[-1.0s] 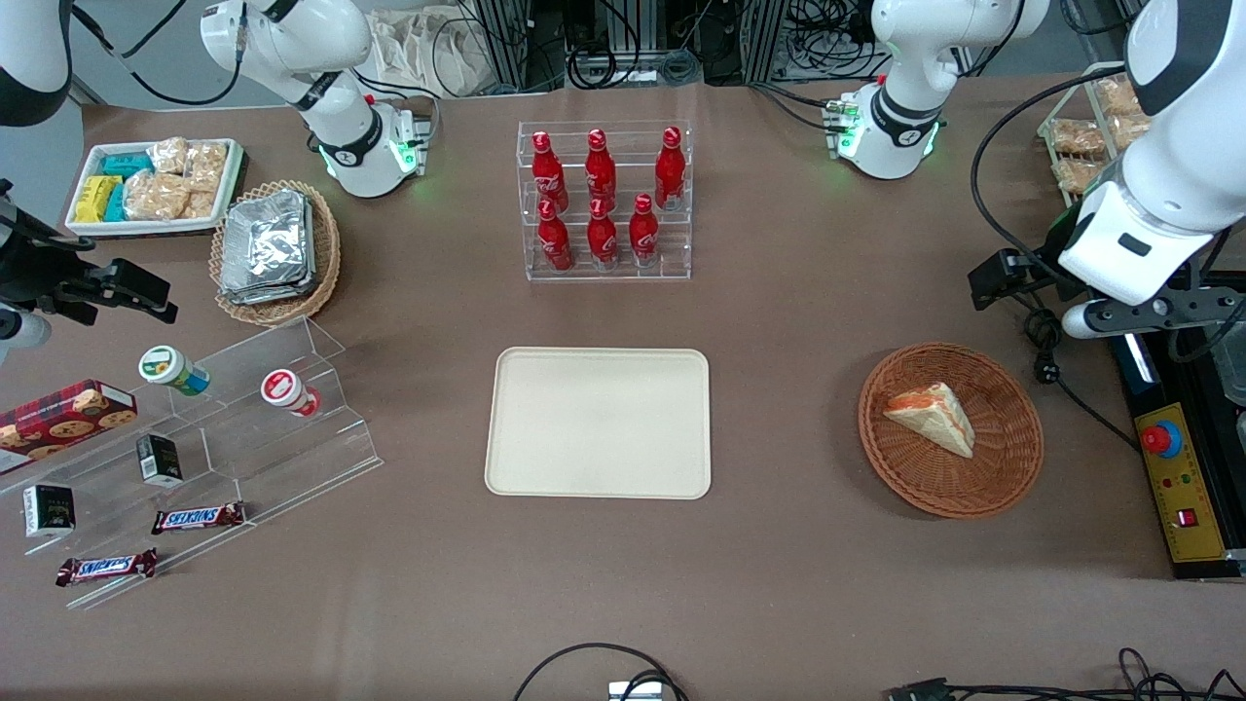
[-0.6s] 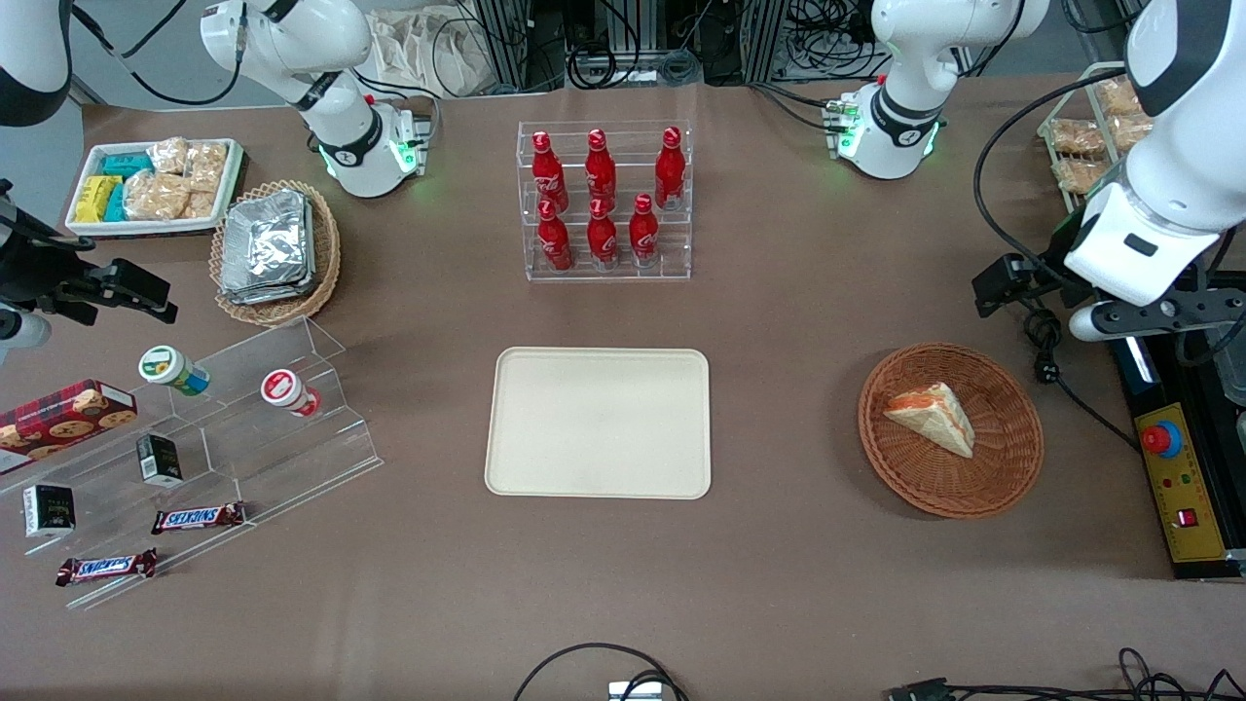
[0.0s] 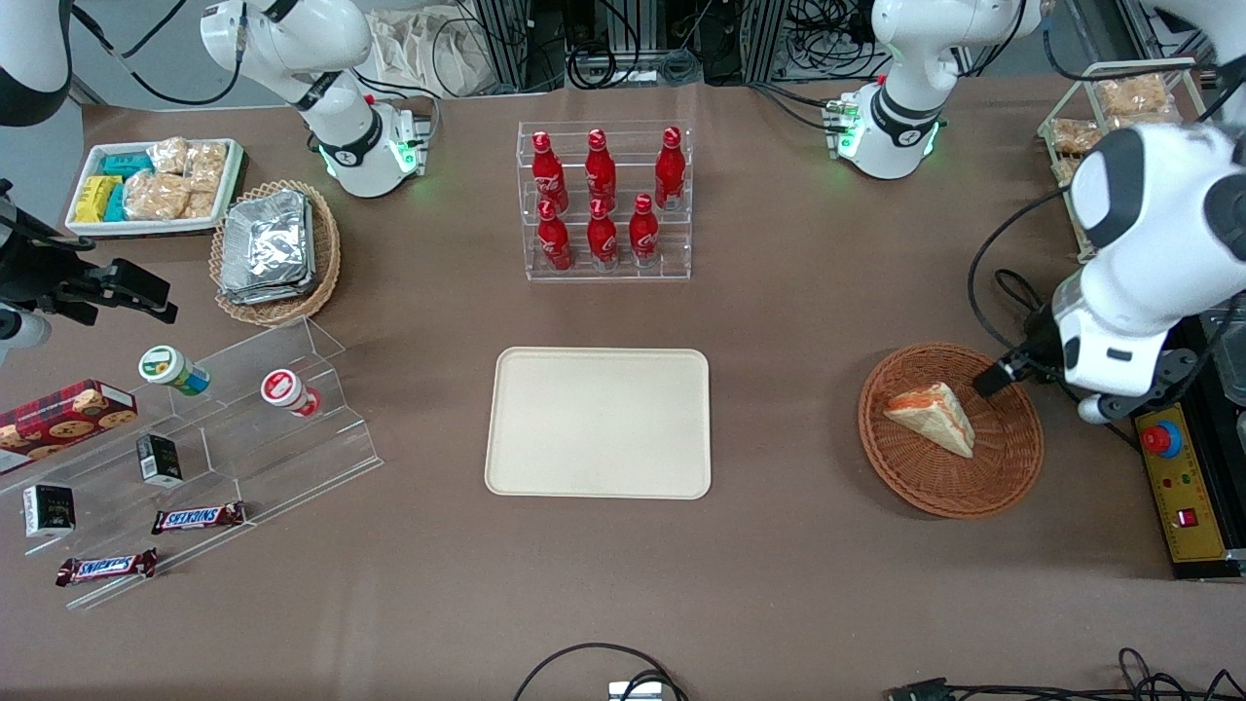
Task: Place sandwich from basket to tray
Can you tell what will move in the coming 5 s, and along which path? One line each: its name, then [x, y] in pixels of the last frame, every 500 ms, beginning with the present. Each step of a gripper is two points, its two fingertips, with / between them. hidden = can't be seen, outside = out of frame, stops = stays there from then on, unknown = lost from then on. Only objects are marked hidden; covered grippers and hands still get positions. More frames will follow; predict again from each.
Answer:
wrapped triangular sandwich: [933, 417] [933, 417] [933, 417] [943, 420] [988, 394] [869, 372] [736, 405] [689, 444] stops
gripper: [978, 390]/[1028, 358] [939, 434]/[970, 394] [922, 430]/[948, 392] [932, 416]/[945, 404] [998, 377]/[1011, 374] [878, 318]/[893, 320] [725, 375]/[737, 376] [686, 424]/[696, 425] [677, 427]/[698, 429] [655, 425]/[709, 430] [727, 449]/[792, 445]

